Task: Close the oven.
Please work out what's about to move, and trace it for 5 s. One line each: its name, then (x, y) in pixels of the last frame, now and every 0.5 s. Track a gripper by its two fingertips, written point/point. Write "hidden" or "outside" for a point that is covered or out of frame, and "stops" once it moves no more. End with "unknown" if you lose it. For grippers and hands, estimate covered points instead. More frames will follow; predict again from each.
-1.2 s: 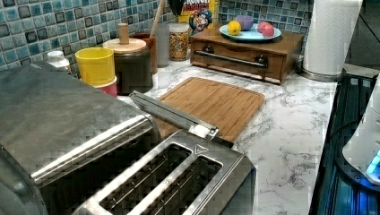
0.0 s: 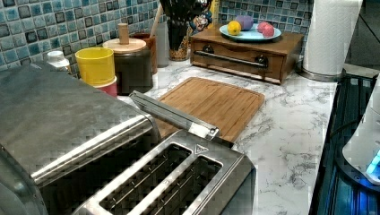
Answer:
toaster oven door with metal handle: (163, 124) (163, 124) (163, 124) (163, 124) (163, 124) (163, 124) (163, 124) (163, 123) (159, 119) (148, 111) (135, 106)
black robot gripper: (175, 50)/(178, 51) (170, 66)/(174, 68) (168, 83)/(172, 86) (173, 101)/(178, 104) (183, 118)/(188, 120) (177, 115)/(182, 117) (175, 116)/(179, 118) (174, 115)/(179, 118) (167, 107)/(172, 109) (148, 94)/(152, 96) (127, 88)/(132, 91)

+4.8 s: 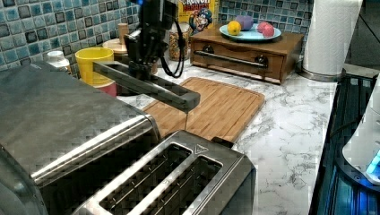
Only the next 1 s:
toaster oven door with metal handle: (141, 107) (127, 105) (119, 105)
black robot gripper: (135, 88)/(140, 91) (116, 88)/(121, 91) (115, 62)/(119, 64)

